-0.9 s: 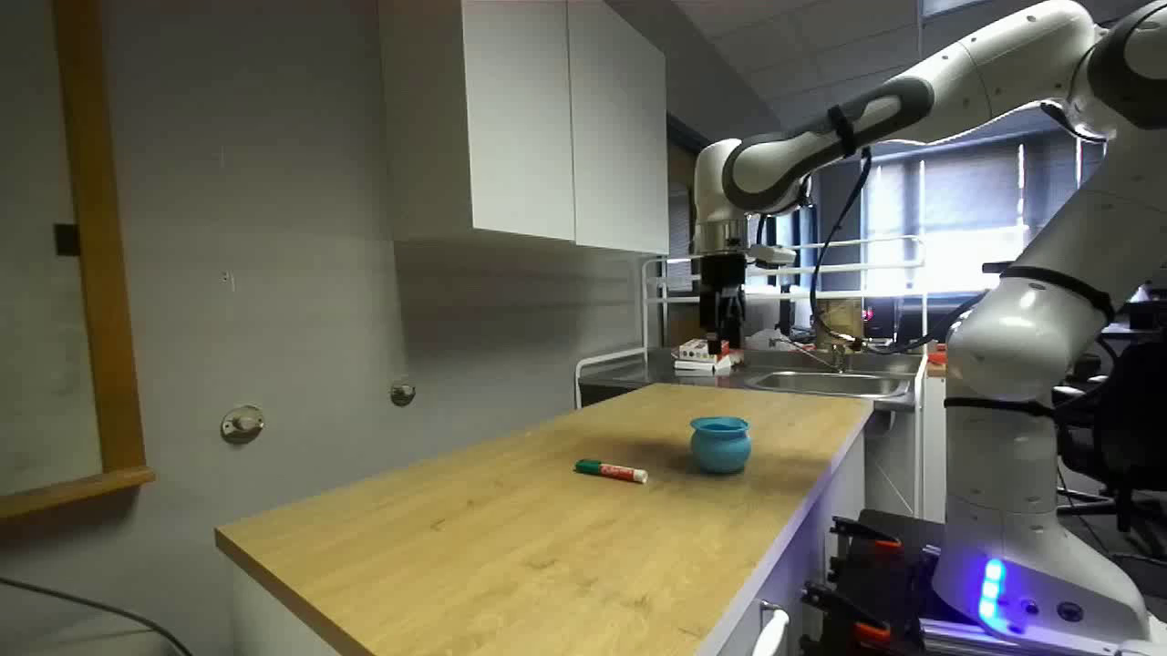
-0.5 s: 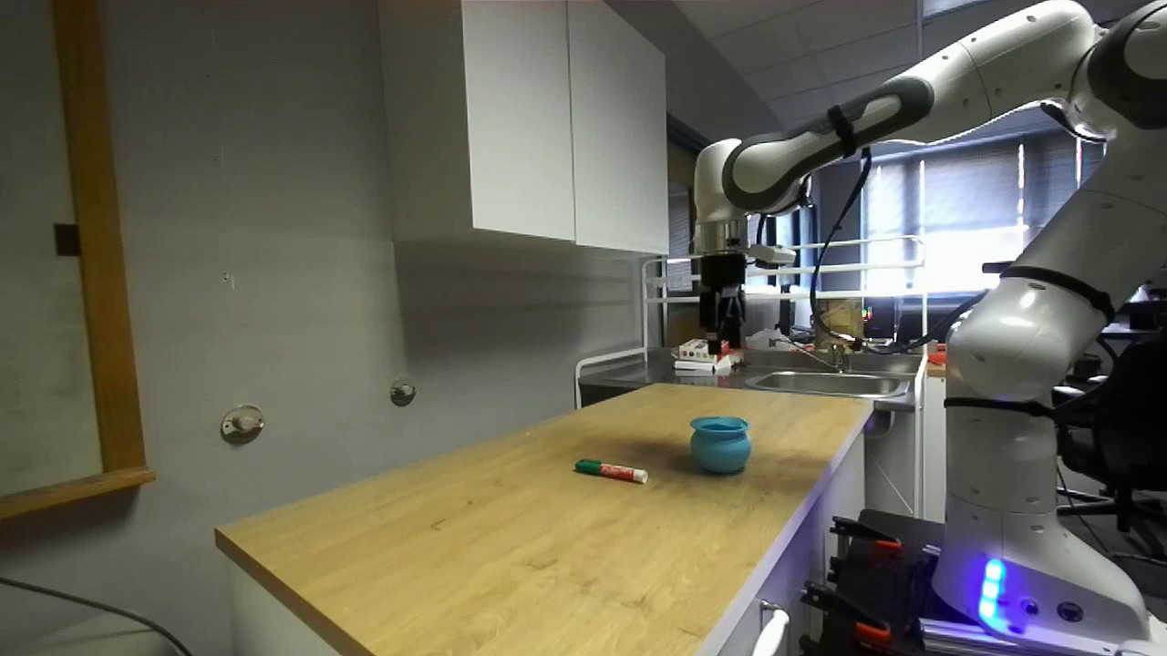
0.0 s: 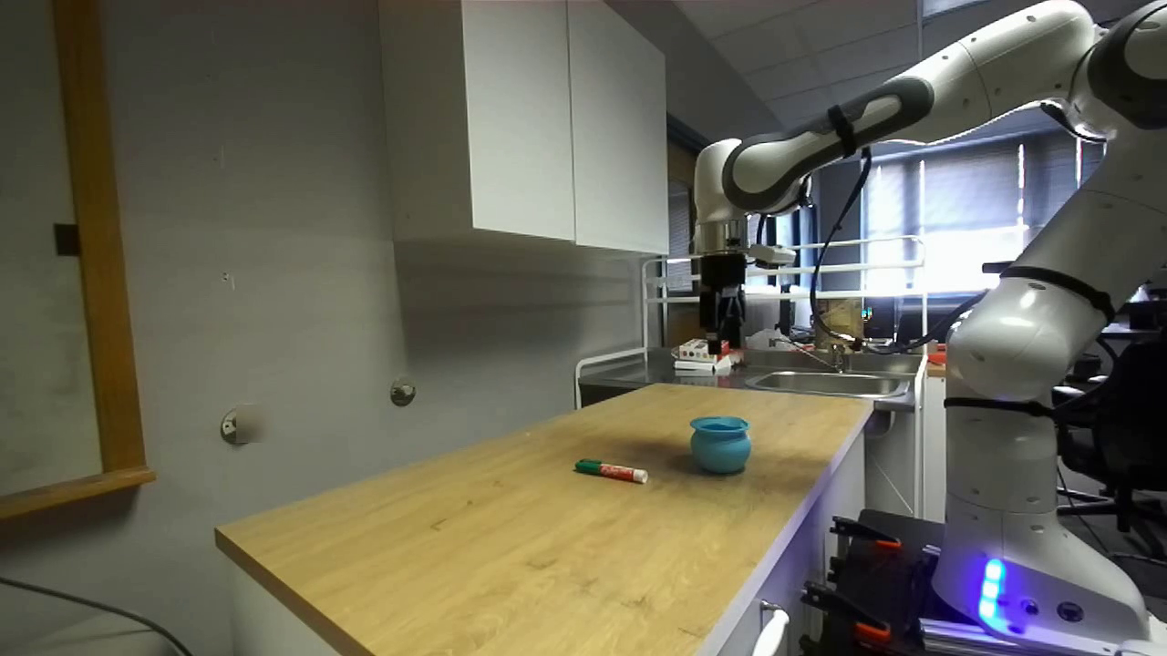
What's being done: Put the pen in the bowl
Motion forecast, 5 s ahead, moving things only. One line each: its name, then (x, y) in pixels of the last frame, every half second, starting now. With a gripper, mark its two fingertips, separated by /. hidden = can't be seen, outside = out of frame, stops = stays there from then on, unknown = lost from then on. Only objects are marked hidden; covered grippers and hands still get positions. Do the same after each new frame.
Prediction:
gripper: (733, 346)/(716, 353) (730, 345)/(712, 352) (697, 352)/(684, 364) (645, 367)/(634, 382) (610, 391)/(593, 403) (610, 422)/(589, 436) (617, 432)/(596, 448) (624, 443)/(602, 460) (627, 456)/(606, 474) (619, 462)/(607, 473) (609, 453)/(604, 458)

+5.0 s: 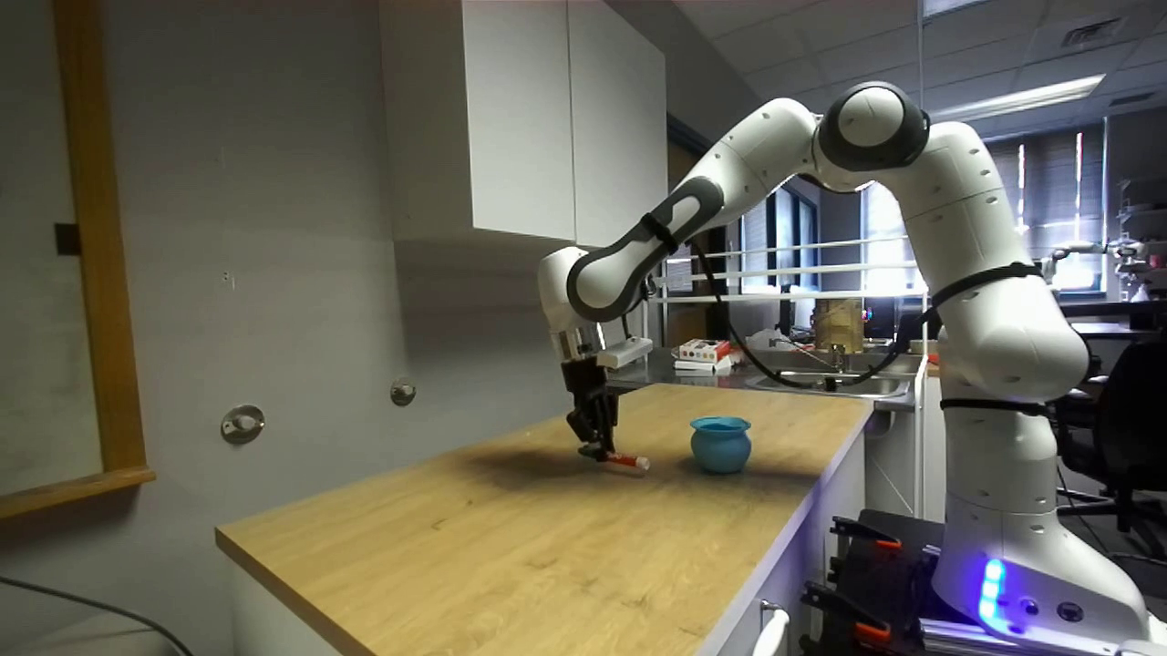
red marker with green cap: (615, 457) (618, 410) (656, 371) (687, 372) (707, 377) (724, 382) (731, 386) (731, 400) (735, 412) (729, 418) (723, 424)
gripper: (609, 453)/(604, 458) (614, 402)/(606, 406) (655, 361)/(645, 363) (684, 362)/(673, 364) (705, 372)/(694, 373) (727, 368)/(716, 370) (732, 375)/(721, 377) (731, 387)/(720, 390) (735, 398)/(724, 401) (742, 398)/(719, 406) (744, 382)/(697, 400)

